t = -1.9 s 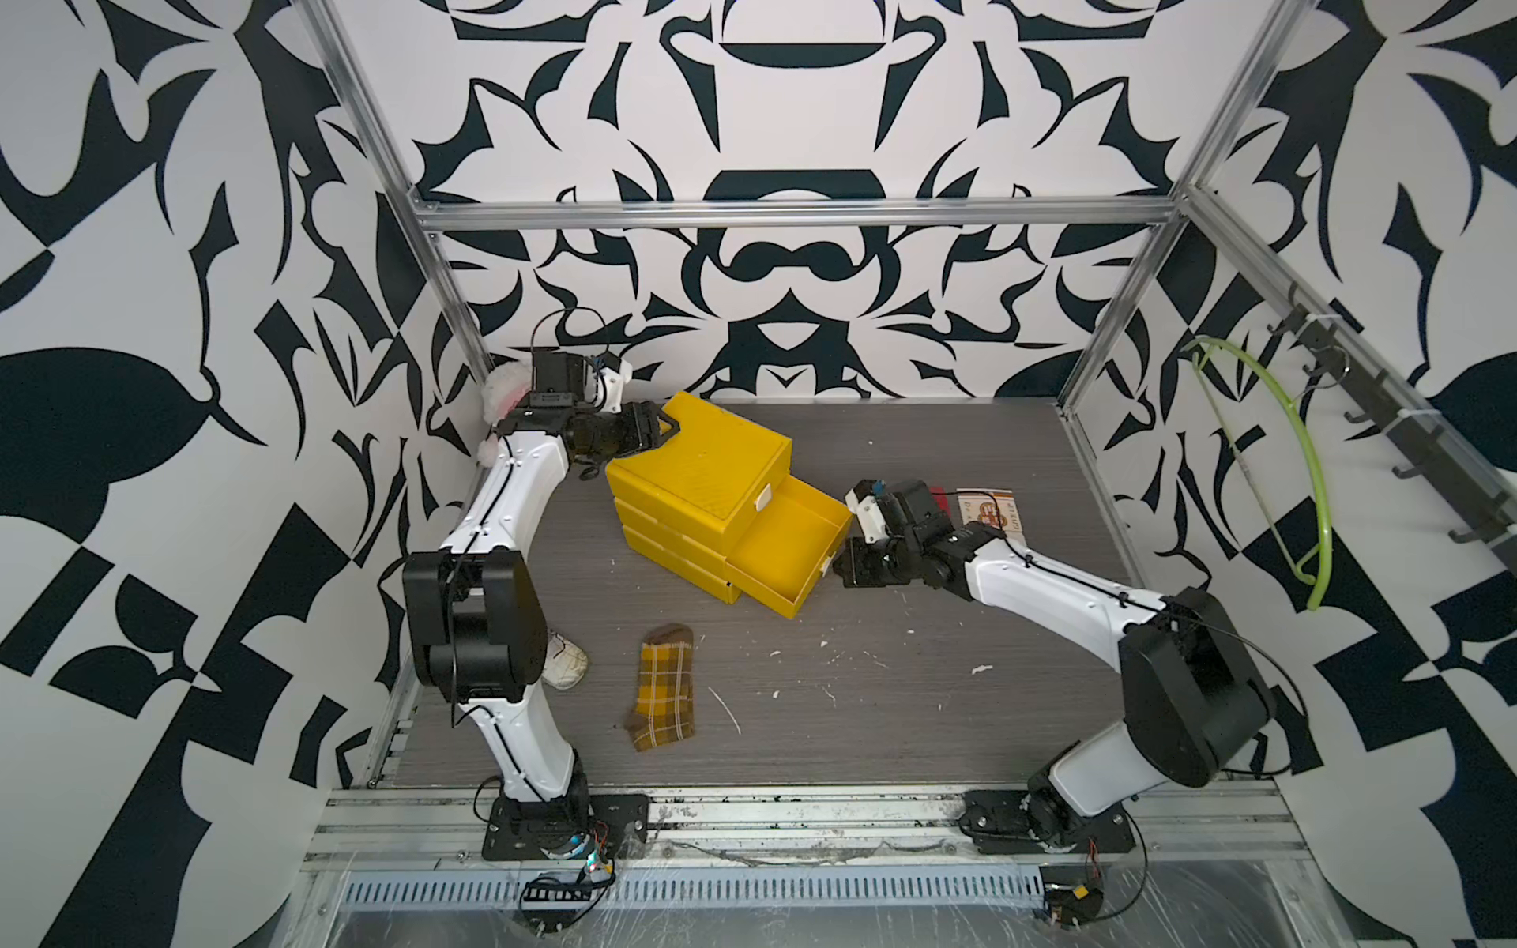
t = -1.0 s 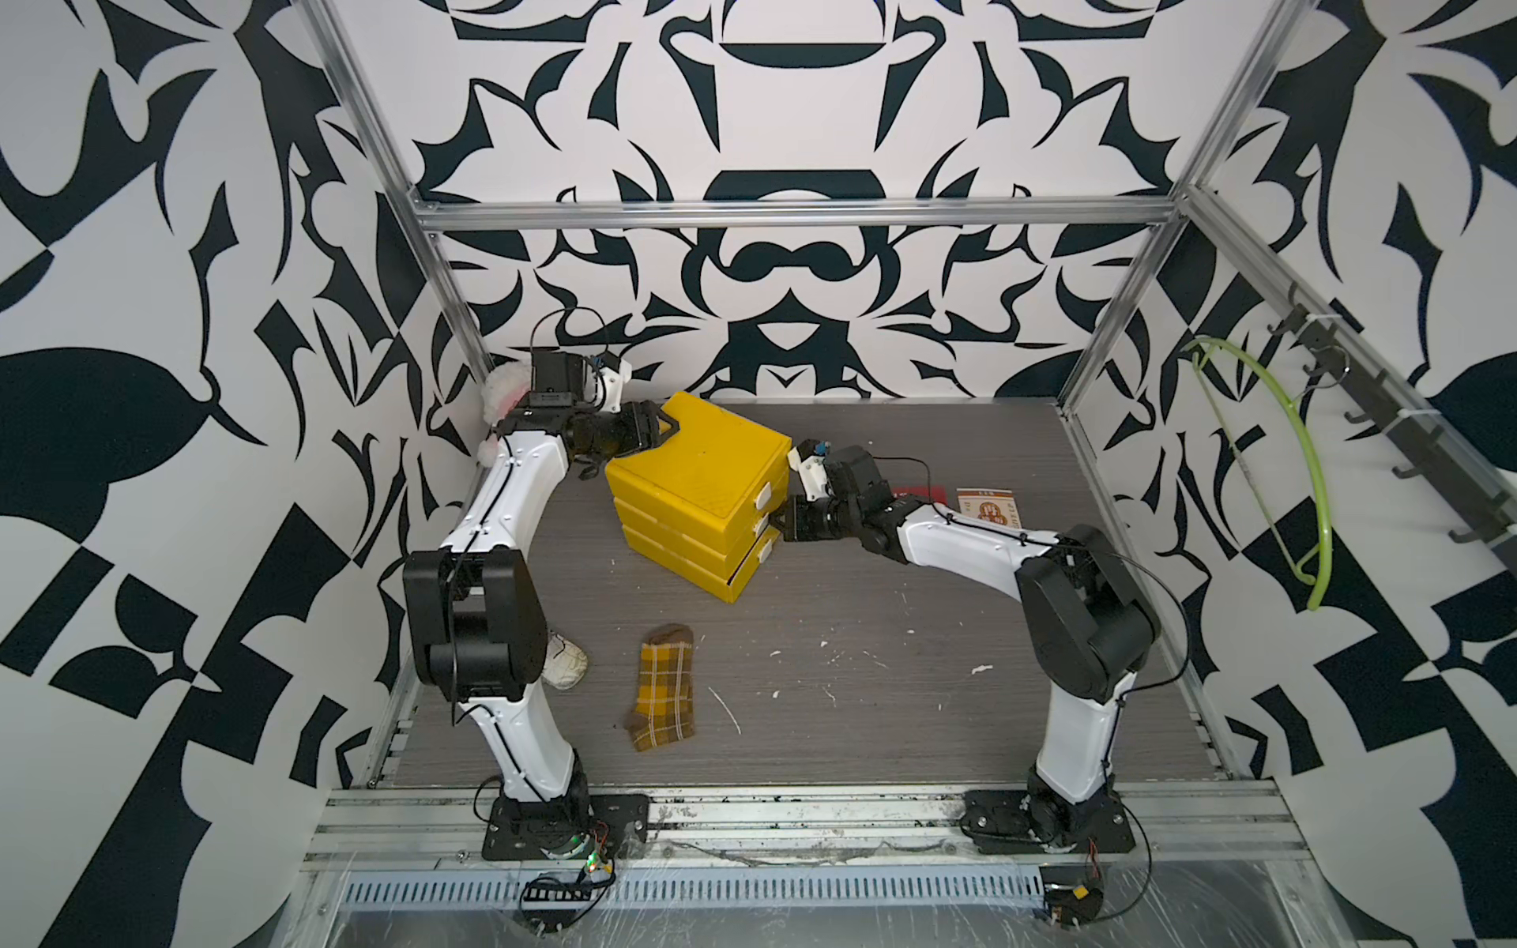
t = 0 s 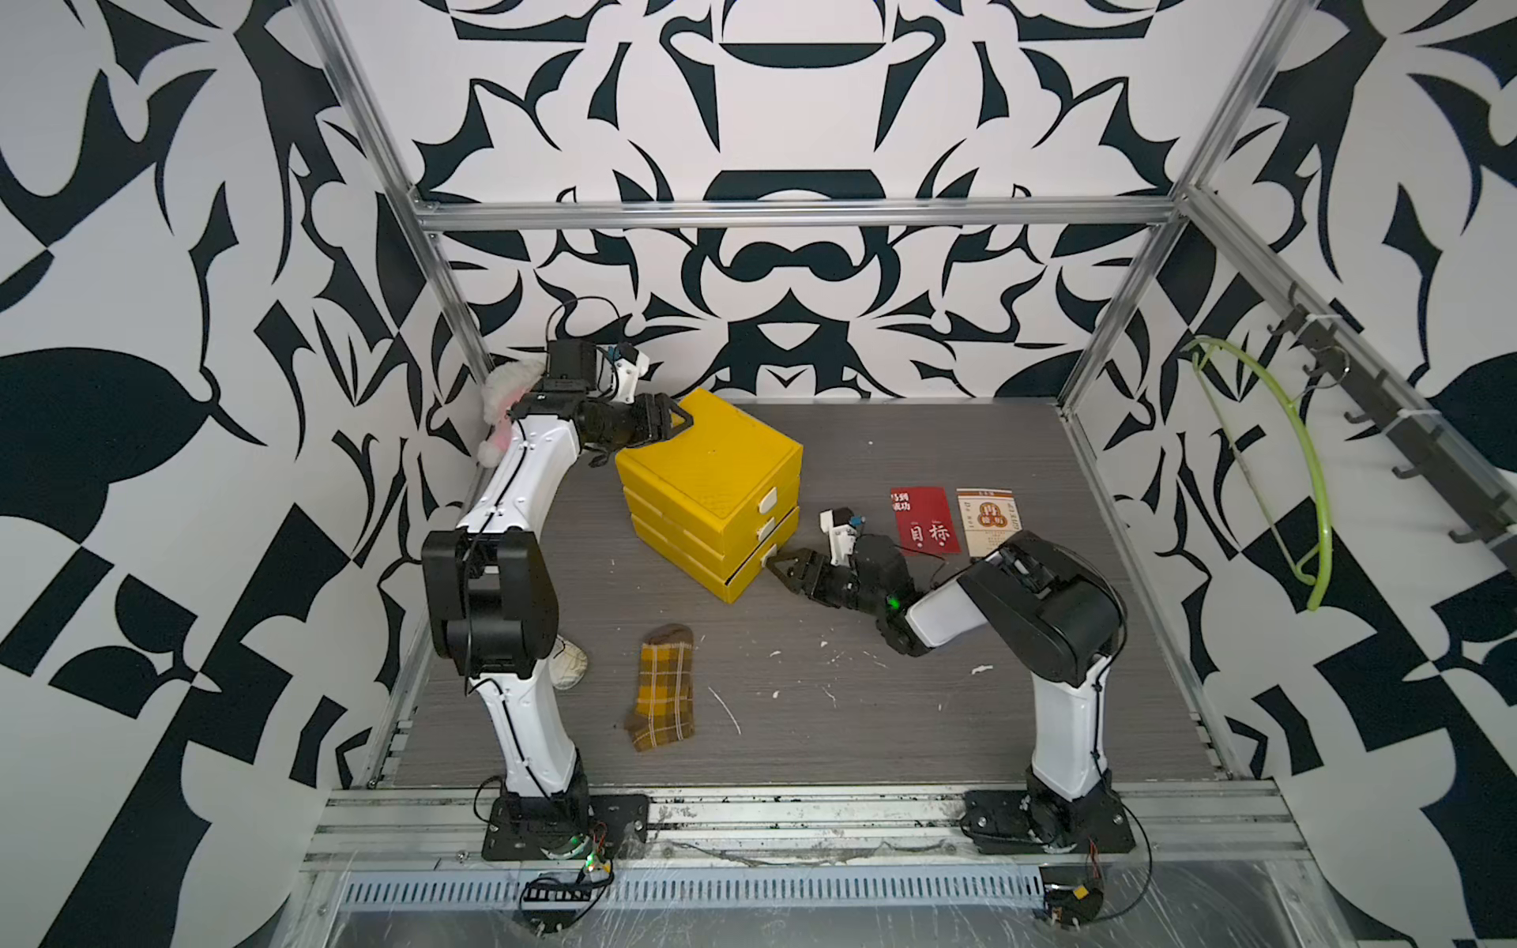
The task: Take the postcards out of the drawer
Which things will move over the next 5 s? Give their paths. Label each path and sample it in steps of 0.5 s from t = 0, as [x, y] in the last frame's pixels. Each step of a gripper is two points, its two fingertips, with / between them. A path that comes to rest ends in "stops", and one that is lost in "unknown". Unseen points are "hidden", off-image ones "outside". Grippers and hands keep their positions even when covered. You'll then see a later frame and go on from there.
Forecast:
yellow drawer: [716, 529] [716, 529] [716, 529] [719, 531] [723, 534] [738, 546] [756, 561] [768, 570] [775, 576] stops
red postcard with columns of white text: hidden hidden hidden hidden [728, 552] [740, 561] [758, 576] [769, 586] stops
robot's right gripper: [768, 562]/[788, 572] [767, 552]/[780, 562] [760, 548]/[770, 558] [760, 550]/[768, 558] [763, 552]/[769, 560] [785, 571]/[791, 579] [805, 588]/[812, 596] [818, 603]/[824, 612] [822, 608]/[828, 616] [826, 612]/[838, 627] [843, 546]/[866, 553]

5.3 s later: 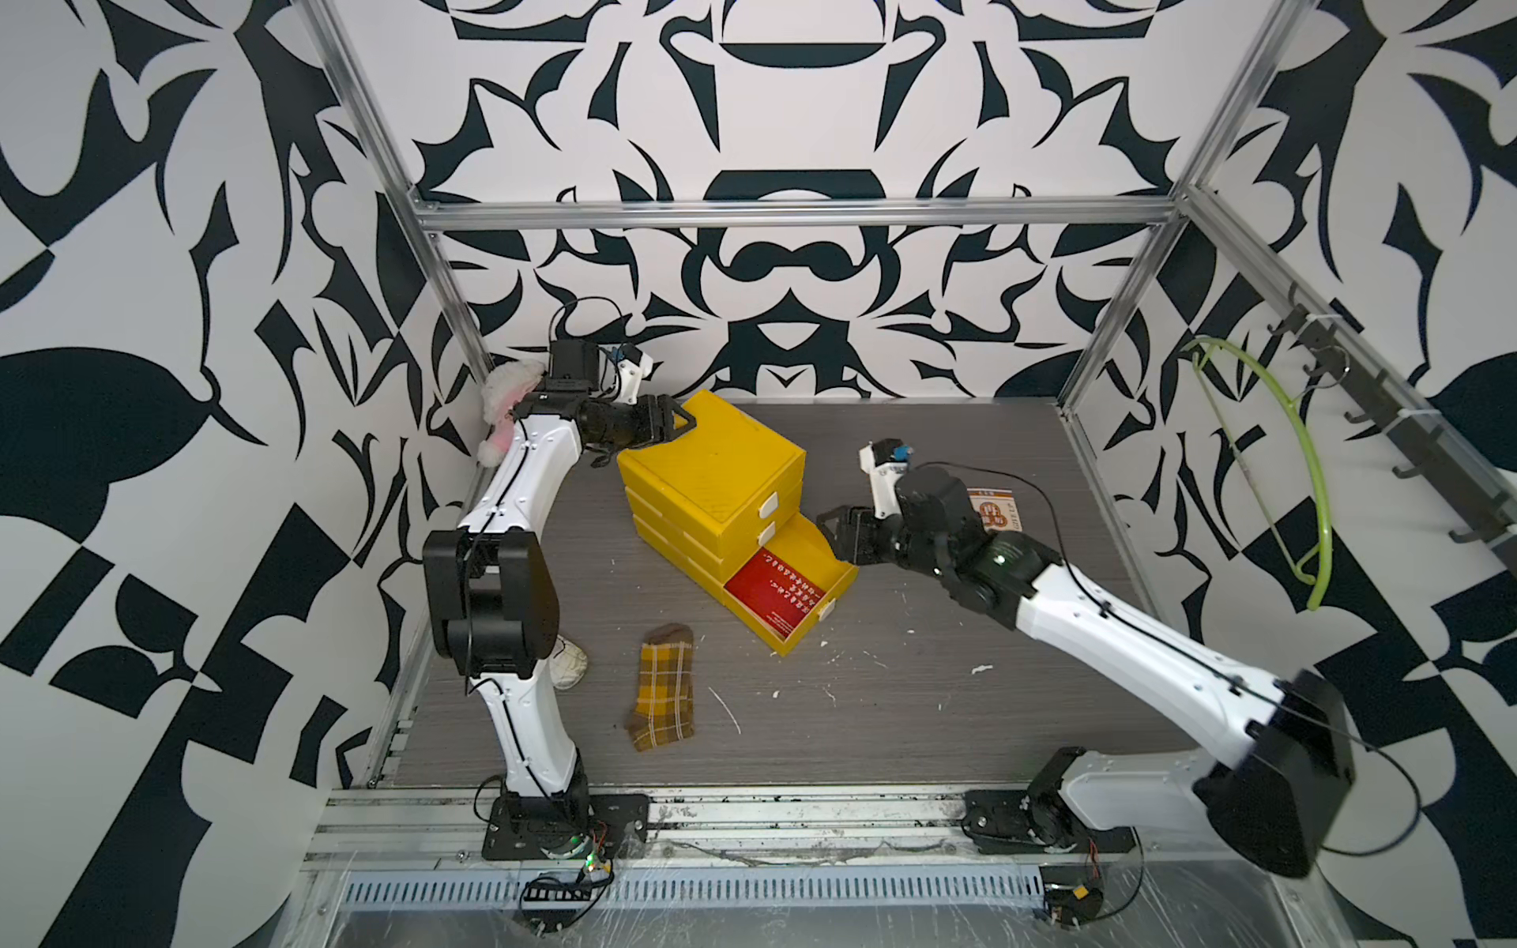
cream postcard with columns of text: hidden hidden hidden hidden hidden hidden hidden [770, 604] [763, 604] [775, 595] [795, 583]
robot's right gripper: [818, 521]/[849, 520] [793, 543]/[814, 539] [798, 571]/[810, 569] [815, 591]/[829, 588] [786, 583]/[816, 575] [783, 592]/[818, 581] [763, 600]/[794, 594] [767, 598]/[786, 595] [775, 589]/[781, 589] [779, 584]/[780, 584] [807, 560]/[808, 560]

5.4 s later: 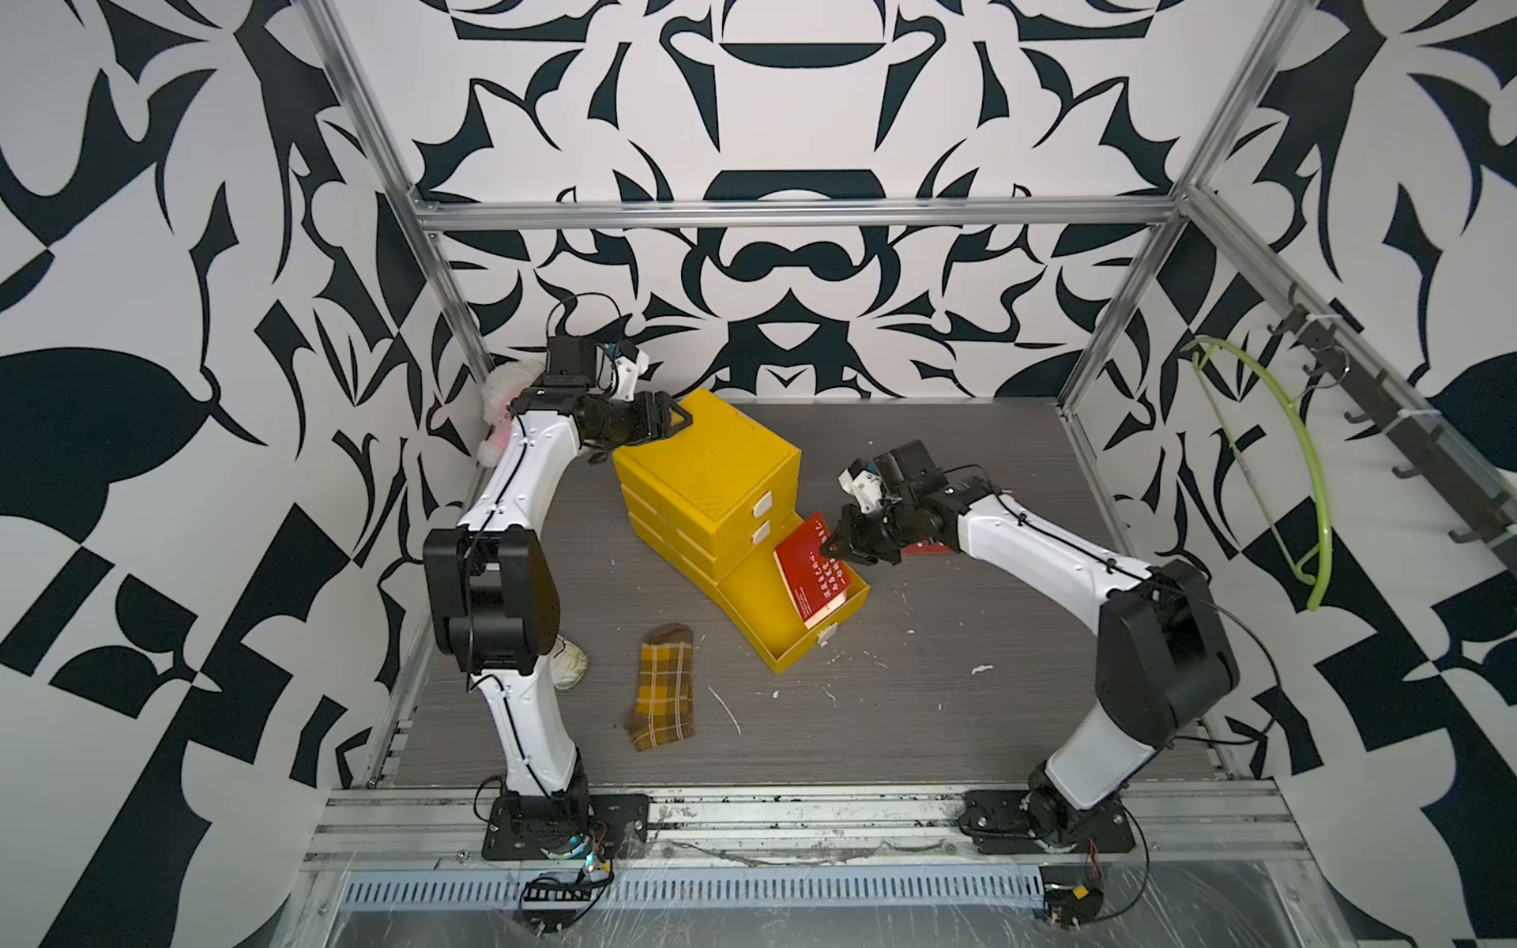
red postcard with columns of white text: [813, 569] [853, 545] [896, 472] [898, 407] [894, 405] [894, 405] [894, 405] [896, 406] [895, 412] stops
cream postcard with columns of text: [811, 574] [849, 550] [891, 476] [893, 412] [889, 410] [889, 410] [889, 410] [891, 411] [889, 415] stops
robot's left gripper: [663, 429]/[692, 420] [659, 395]/[692, 385] [775, 430]/[799, 424] [818, 444]/[833, 440] [831, 415]/[840, 414] [847, 405]/[853, 404] stops
robot's right gripper: [824, 551]/[825, 552] [867, 528]/[868, 529] [913, 461]/[914, 461] [919, 399]/[919, 399] [916, 398]/[916, 399] [915, 400]/[915, 401] [915, 401]/[915, 401] [916, 400]/[916, 400] [914, 408]/[915, 409] [913, 414]/[913, 415] [913, 420]/[914, 423]

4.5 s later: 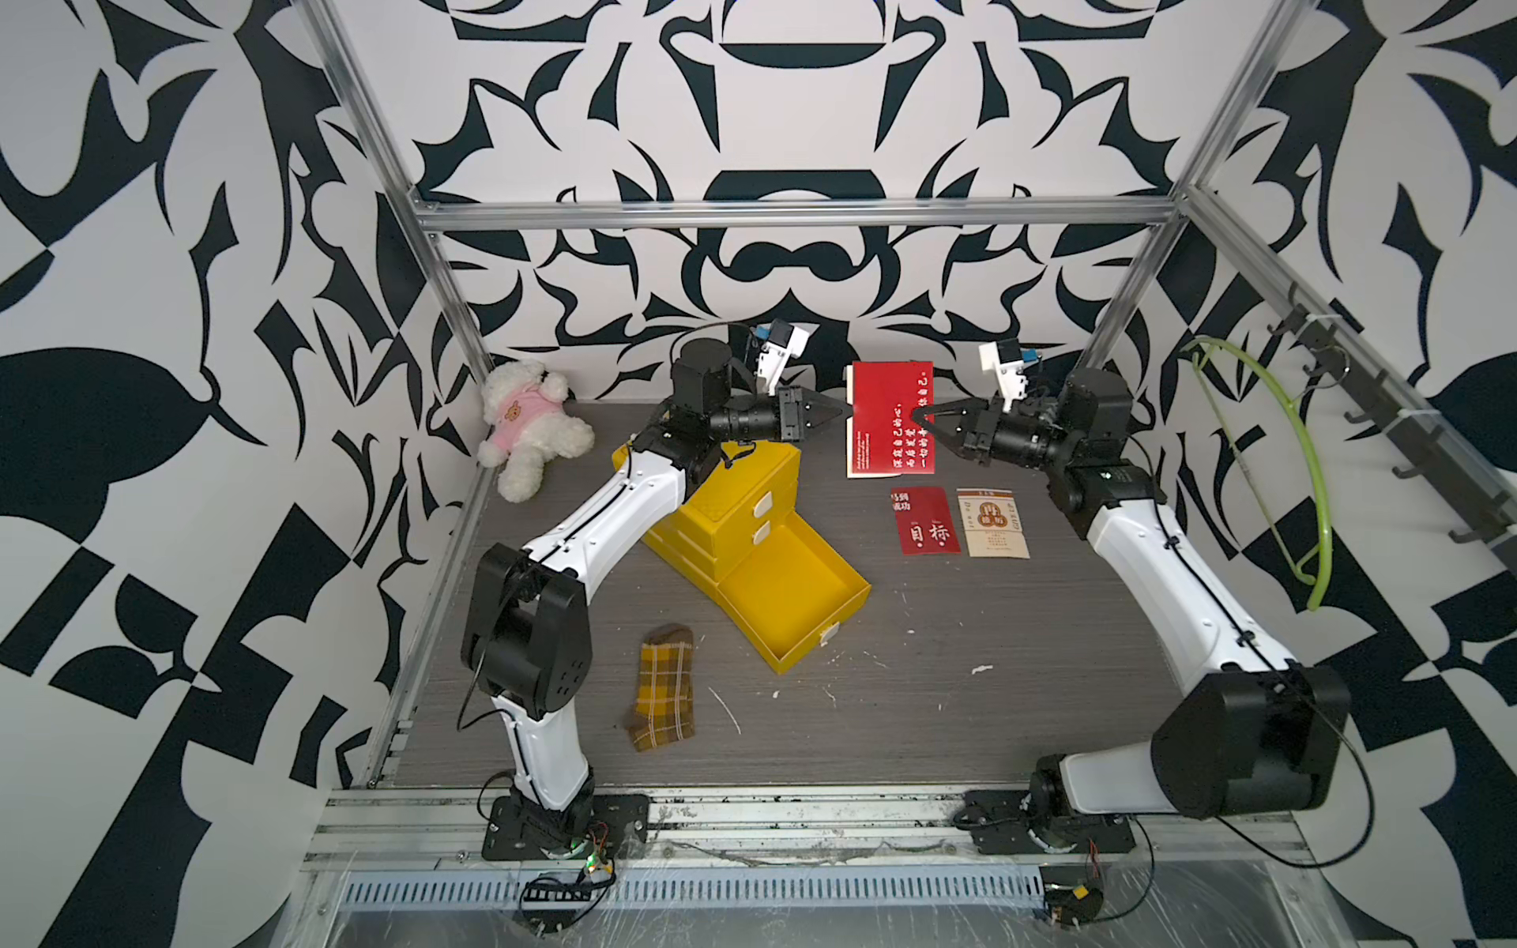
red postcard with columns of white text: [894, 417] [889, 422] [889, 422] [897, 427] [908, 427] [917, 436] [941, 477] [936, 585] [934, 610] [939, 623] [934, 628]
cream postcard with columns of text: [887, 419] [884, 422] [882, 422] [884, 426] [874, 422] [856, 418] [791, 392] [782, 405] [785, 403] stops
robot's left gripper: [849, 409]/[850, 409] [847, 408]/[847, 408] [846, 408]/[846, 408] [850, 413]/[851, 413] [840, 407]/[840, 407] [824, 400]/[824, 400] [760, 386]/[761, 386] stops
robot's right gripper: [913, 414]/[913, 416] [913, 420]/[914, 423] [915, 422]/[916, 422] [923, 426]/[923, 427] [933, 423]/[933, 424] [943, 431]/[944, 432] [964, 470]/[965, 471] [953, 577]/[954, 578] [954, 603]/[955, 604] [956, 620]/[970, 626] [960, 534]/[983, 543]

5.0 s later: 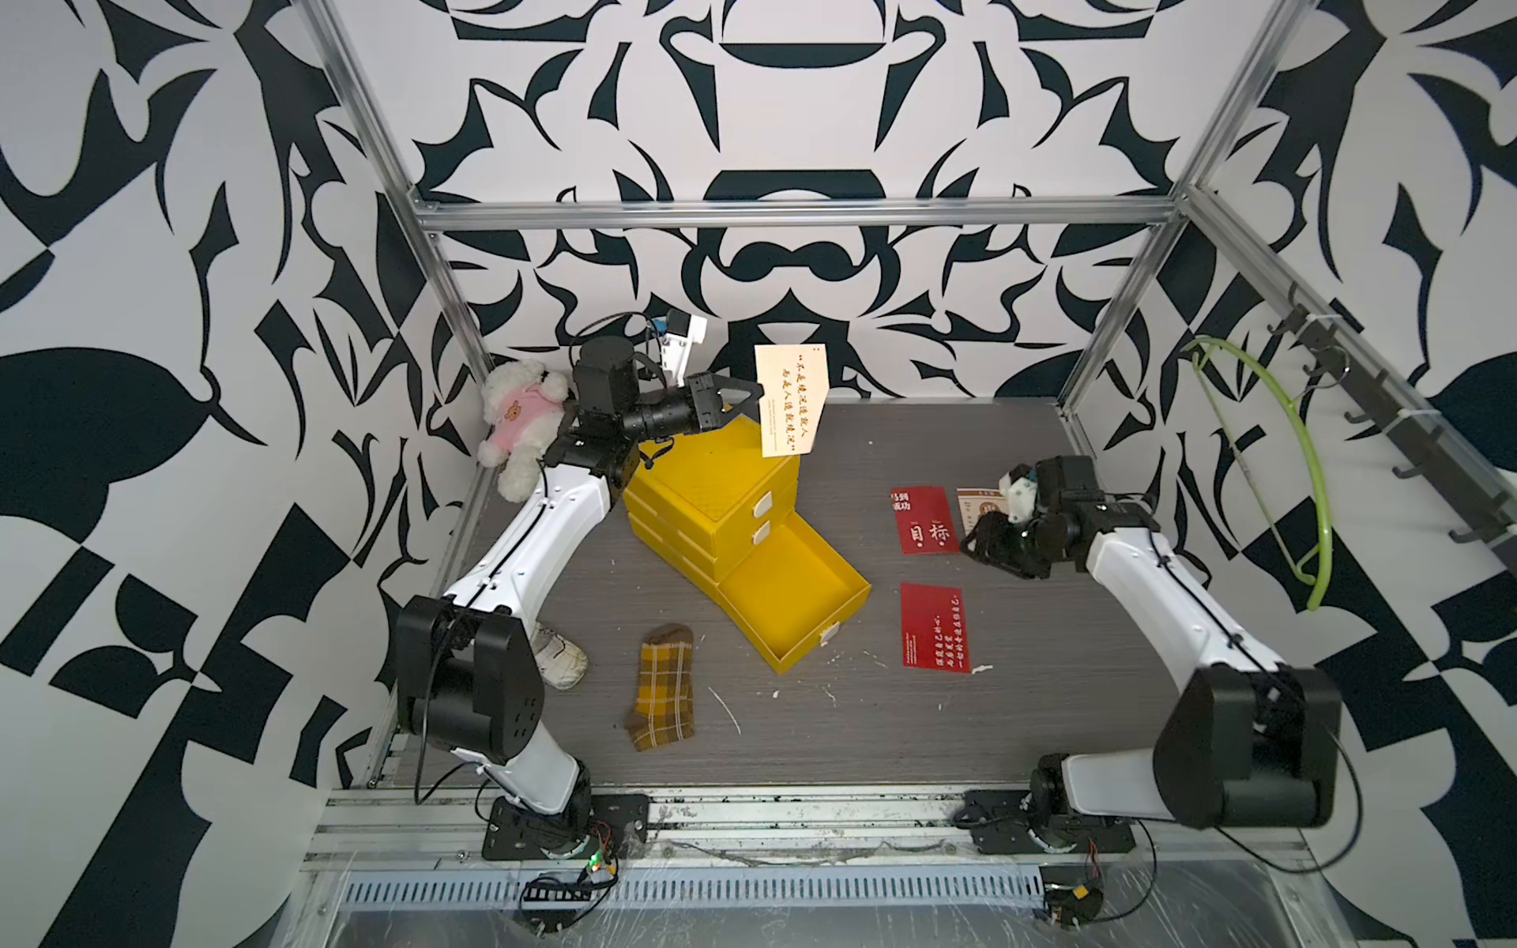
cream postcard with columns of text: [792, 398] [834, 391] [865, 417] [859, 417] [858, 418] [868, 421] [869, 416] [865, 414] [863, 423] [907, 481] [962, 552]
robot's left gripper: [760, 390]/[761, 390] [798, 377]/[798, 377] [828, 397]/[828, 397] [820, 399]/[821, 399] [824, 403]/[824, 402] [829, 402]/[829, 402] [829, 396]/[829, 396] [836, 404]/[837, 404] [842, 417]/[852, 419] [791, 421]/[829, 426] [754, 442]/[796, 448]
robot's right gripper: [961, 548]/[985, 557] [920, 426]/[935, 433] [882, 437]/[889, 427] [903, 463]/[918, 449] [891, 450]/[902, 439] [888, 442]/[893, 432] [893, 434]/[894, 432] [892, 432]/[892, 432] [887, 437]/[888, 437] [926, 479]/[927, 479] [992, 562]/[994, 563]

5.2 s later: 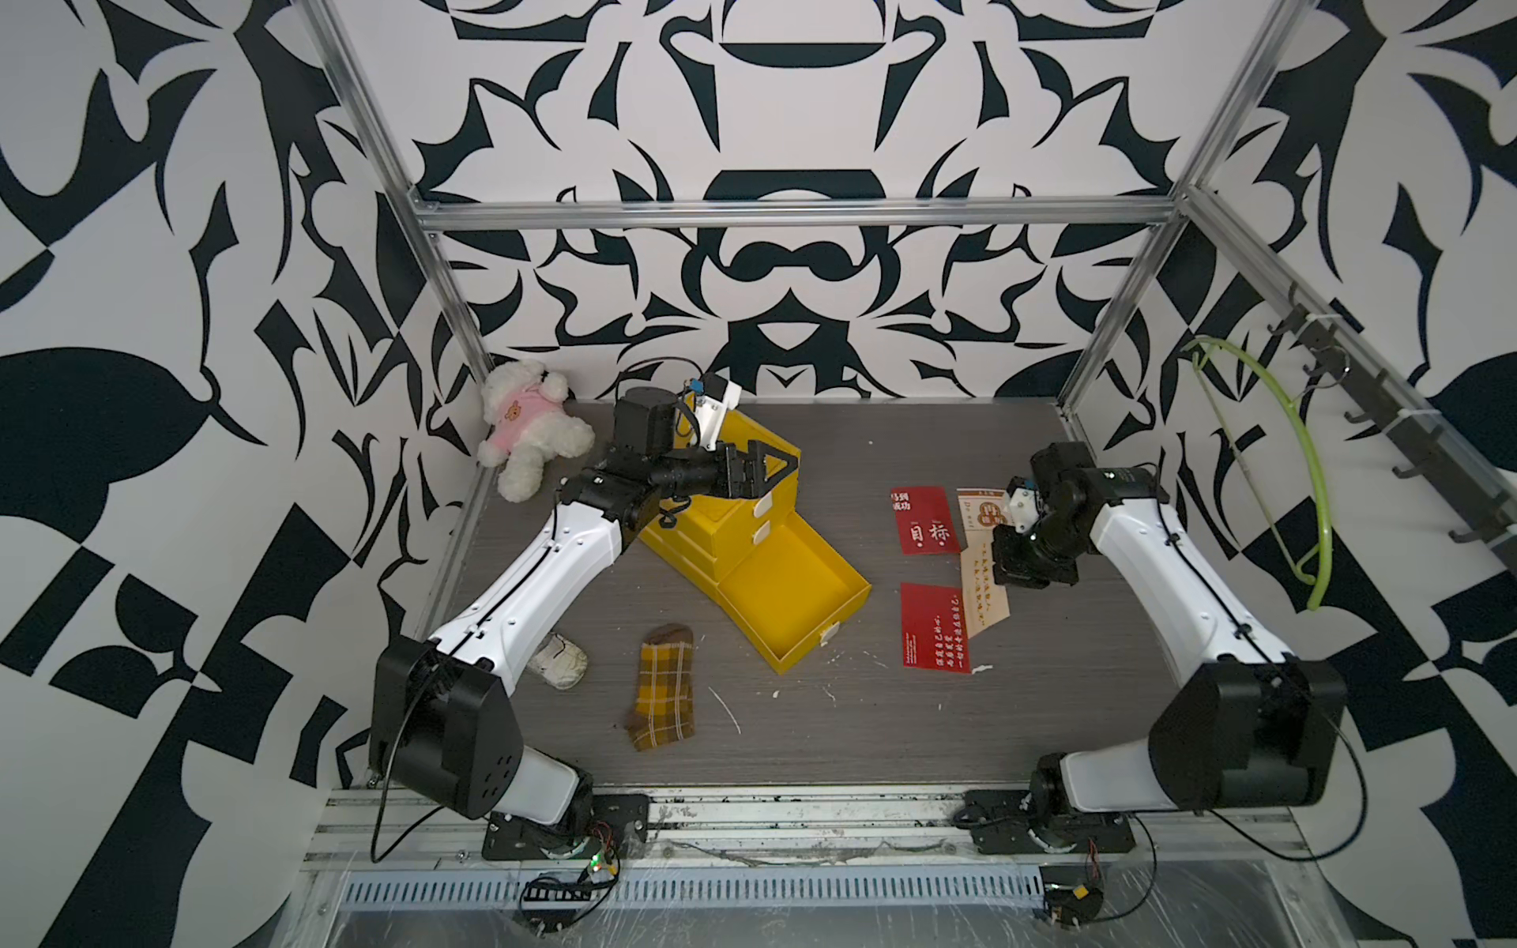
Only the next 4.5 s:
cream postcard with columns of text: [984, 581] [990, 606] [997, 618] stops
robot's left gripper: [755, 460]/[795, 462] [741, 448]/[786, 454] [741, 447]/[786, 454] [738, 446]/[784, 452] [593, 473]/[651, 461] [548, 558]/[607, 539] [553, 547]/[612, 537] [559, 546]/[617, 538] [547, 431]/[609, 421] [621, 415]/[664, 408]
robot's right gripper: [997, 581]/[998, 581] [1006, 604]/[1007, 604] [1028, 623]/[1038, 623] [1030, 600]/[1050, 601] [990, 558]/[1009, 560] [968, 550]/[1004, 548] [953, 532]/[1014, 526] [959, 521]/[1023, 517] [928, 531]/[974, 538] [871, 607]/[896, 610]

